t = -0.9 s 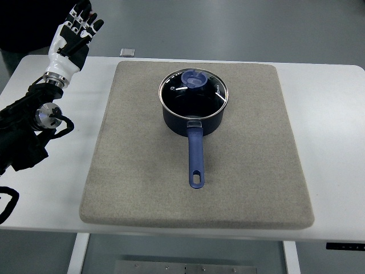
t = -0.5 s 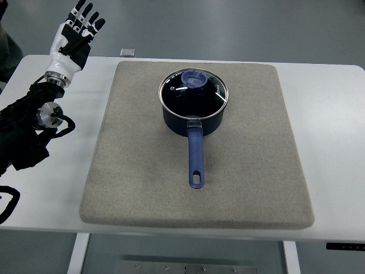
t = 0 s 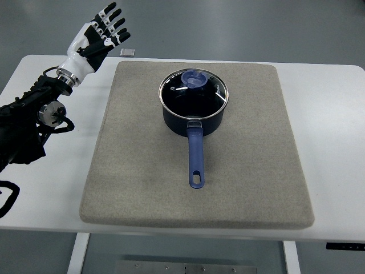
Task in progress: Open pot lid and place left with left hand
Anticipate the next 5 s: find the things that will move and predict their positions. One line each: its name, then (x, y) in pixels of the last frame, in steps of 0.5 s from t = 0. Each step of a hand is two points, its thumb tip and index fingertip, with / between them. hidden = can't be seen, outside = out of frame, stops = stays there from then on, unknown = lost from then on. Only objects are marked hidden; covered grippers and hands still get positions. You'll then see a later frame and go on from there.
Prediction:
glass pot lid with blue knob: (193, 93) (193, 93) (193, 93) (193, 93) (193, 93) (195, 92) (194, 92) (194, 92) (187, 75) (169, 71) (148, 83)
white and black robot hand: (129, 35)/(115, 4) (167, 56)/(175, 7) (166, 67)/(188, 24) (168, 81)/(202, 51) (176, 87)/(214, 60) (182, 88)/(214, 71) (181, 85)/(212, 71) (180, 84)/(209, 74) (175, 68)/(201, 56) (159, 67)/(182, 52) (139, 80)/(159, 64)

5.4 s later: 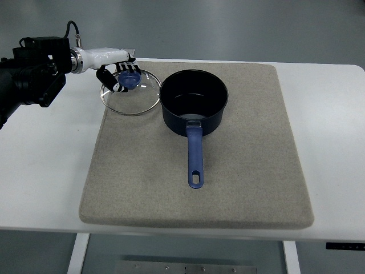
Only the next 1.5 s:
white and black robot hand: (123, 90)/(140, 73) (135, 81)/(141, 35) (133, 63)/(119, 22) (111, 29)/(89, 2)

